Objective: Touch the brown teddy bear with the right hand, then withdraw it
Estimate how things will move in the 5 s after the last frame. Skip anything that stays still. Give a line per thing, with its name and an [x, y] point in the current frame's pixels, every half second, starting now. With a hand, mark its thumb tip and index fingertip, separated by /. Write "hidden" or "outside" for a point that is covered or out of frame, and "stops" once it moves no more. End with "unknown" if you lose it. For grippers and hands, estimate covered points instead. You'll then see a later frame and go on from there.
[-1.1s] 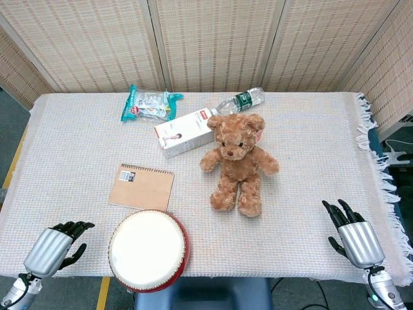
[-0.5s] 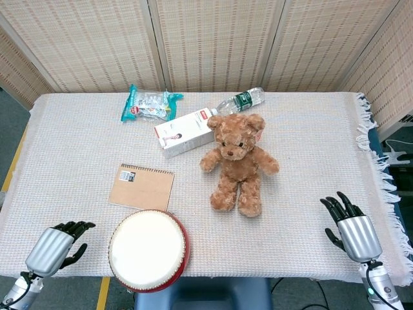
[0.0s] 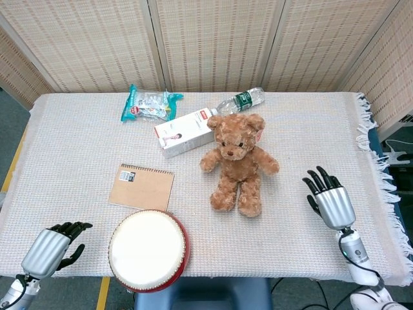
right robot hand: [308, 196]/[304, 179] [285, 183]/[276, 163] [271, 174]/[265, 156] [270, 171]/[264, 154] [273, 170]/[269, 156] [275, 169]/[271, 154] [276, 169]/[273, 154] [274, 173]/[272, 160] [274, 173]/[271, 159] [283, 175]/[278, 157] [307, 211]/[303, 184]

